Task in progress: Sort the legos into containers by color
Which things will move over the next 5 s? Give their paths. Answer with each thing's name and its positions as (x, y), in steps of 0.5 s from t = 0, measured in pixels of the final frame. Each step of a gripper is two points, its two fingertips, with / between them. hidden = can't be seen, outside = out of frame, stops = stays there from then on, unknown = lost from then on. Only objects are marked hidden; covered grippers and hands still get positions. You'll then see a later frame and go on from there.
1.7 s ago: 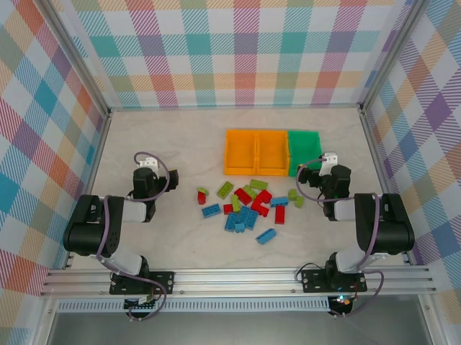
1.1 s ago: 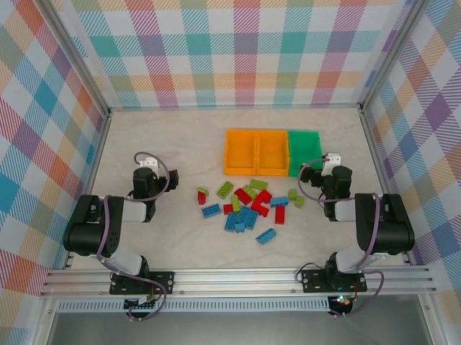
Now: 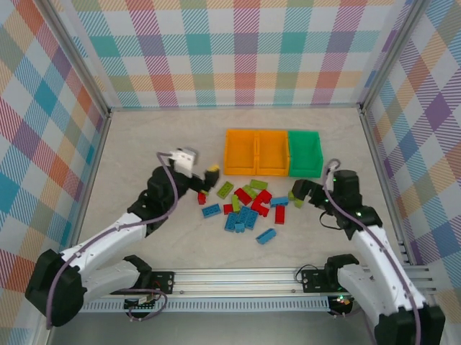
small green brick: (299, 202) hidden hidden hidden hidden (303, 157) (309, 153) (310, 152) (310, 152) hidden hidden
small green brick: (292, 193) (292, 193) (292, 193) (292, 193) (292, 193) (292, 193) (292, 193) hidden hidden hidden (302, 157)
robot's left gripper: (191, 154)/(215, 165) (233, 208)/(241, 236) (233, 204)/(243, 232) (224, 194)/(240, 218) (216, 190)/(236, 211) (215, 189)/(235, 210) (217, 190)/(236, 211) (223, 195)/(240, 217) (223, 195)/(240, 218) (214, 189)/(235, 209) (207, 185)/(230, 203)
robot's right gripper: (296, 186)/(317, 194) (294, 204)/(311, 210) (296, 201)/(303, 203) (302, 170)/(308, 172) (297, 152)/(302, 153) (299, 142)/(309, 146) (295, 172)/(306, 176) (284, 191)/(297, 195) (291, 192)/(296, 193) (299, 150)/(304, 152) (298, 149)/(307, 152)

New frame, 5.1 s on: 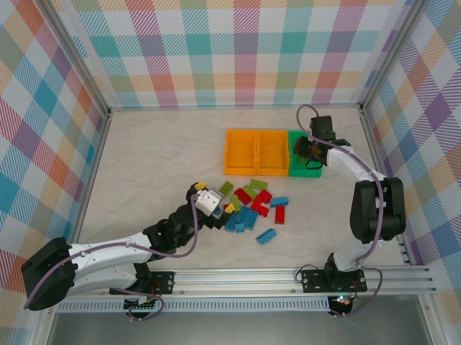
blue rectangular brick: (211, 211) (211, 211) hidden hidden hidden hidden hidden (240, 146) (244, 147) stops
robot's left gripper: (207, 185)/(230, 202) (183, 182)/(210, 183) (188, 217)/(211, 205) (195, 217)/(219, 208) (201, 213)/(219, 207) (203, 205)/(218, 199) (221, 147)/(236, 143) (225, 141)/(244, 135) (215, 144)/(237, 144) (188, 175)/(209, 197) (208, 210)/(212, 241)
robot's right gripper: (299, 148)/(308, 151) (262, 176)/(277, 176) (246, 211)/(267, 206) (250, 214)/(271, 209) (250, 214)/(271, 209) (250, 209)/(271, 205) (258, 200)/(280, 195) (261, 201)/(283, 198) (257, 203)/(280, 201) (250, 195)/(272, 190) (260, 212)/(271, 207)

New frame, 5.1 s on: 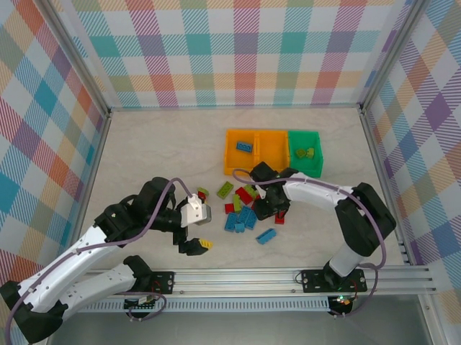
red rectangular brick: (260, 209) (257, 208) hidden (273, 149) (271, 161) stops
green rectangular brick: (225, 190) (225, 190) (225, 190) (225, 190) (225, 190) (225, 190) (225, 190) (231, 185) (256, 168) (282, 151) (297, 141)
robot's left gripper: (210, 212)/(212, 243) (210, 215)/(211, 246) (208, 213)/(210, 244) (197, 192)/(212, 218) (182, 183)/(205, 202) (171, 175)/(196, 189) (169, 175)/(195, 188) (169, 174)/(195, 188) (168, 174)/(195, 188) (172, 175)/(197, 190) (195, 189)/(210, 214)
robot's right gripper: (261, 215)/(272, 210) (262, 215)/(267, 213) (262, 208)/(266, 206) (276, 154)/(280, 154) (271, 152)/(281, 152) (238, 185)/(250, 183) (227, 183)/(236, 181) (230, 184)/(232, 184) (234, 185)/(234, 185) (253, 166)/(253, 166) (319, 148)/(319, 148)

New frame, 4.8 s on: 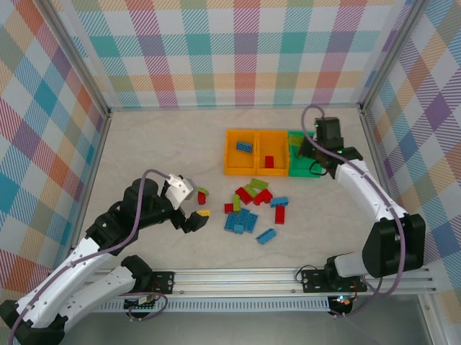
green rectangular brick: (297, 141) hidden hidden hidden (302, 160) stops
small red brick: (202, 198) (202, 198) (202, 198) hidden hidden hidden hidden hidden hidden (272, 154) (272, 154)
green rectangular brick: (203, 191) hidden hidden hidden hidden hidden (212, 183) hidden (212, 183) stops
robot's left gripper: (191, 186)/(209, 210) (194, 188)/(210, 214) (183, 180)/(206, 196) (181, 198)/(204, 200) (193, 199)/(206, 199) (201, 197)/(205, 197) (209, 194)/(213, 194) (269, 159)/(273, 160) (267, 147)/(279, 149) (217, 158)/(230, 162) (166, 177)/(191, 192)
robot's right gripper: (307, 145)/(307, 145) (312, 148)/(319, 151) (280, 162)/(292, 165) (249, 215)/(267, 212) (247, 212)/(269, 209) (252, 206)/(275, 203) (260, 199)/(283, 197) (279, 194)/(303, 196) (280, 202)/(304, 203) (263, 203)/(286, 203) (216, 191)/(238, 189)

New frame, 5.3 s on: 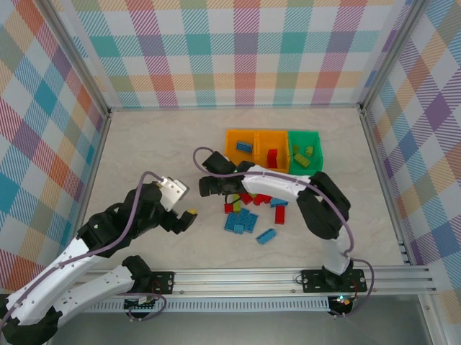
robot's left gripper: (170, 189)/(193, 209) (174, 193)/(195, 215) (178, 197)/(197, 221) (194, 208)/(204, 238) (190, 201)/(203, 229) (187, 195)/(204, 219) (187, 190)/(210, 206) (206, 197)/(225, 197) (217, 205)/(232, 204) (221, 205)/(232, 204) (208, 208)/(227, 207)
robot's right gripper: (206, 188)/(228, 186) (202, 181)/(223, 180) (214, 186)/(221, 186) (223, 183)/(230, 182) (296, 149)/(302, 151) (297, 148)/(308, 152) (277, 161)/(290, 164) (260, 205)/(277, 206) stops

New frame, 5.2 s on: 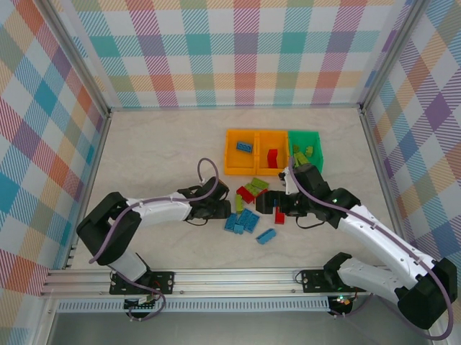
robot's left gripper: (211, 210)/(225, 210) (216, 205)/(223, 205) (266, 145)/(273, 146) (265, 142)/(278, 145) (234, 163)/(249, 178) (214, 219)/(214, 251) (215, 221)/(213, 253) (209, 204)/(215, 236) (203, 190)/(215, 220) (200, 187)/(214, 216) (203, 173)/(229, 183)
robot's right gripper: (257, 205)/(278, 206) (256, 205)/(277, 207) (273, 197)/(296, 198) (277, 201)/(300, 203) (272, 207)/(297, 208) (267, 204)/(291, 202) (269, 204)/(285, 202) (264, 177)/(279, 176) (234, 146)/(248, 144) (232, 150)/(251, 146) (253, 181)/(271, 178)

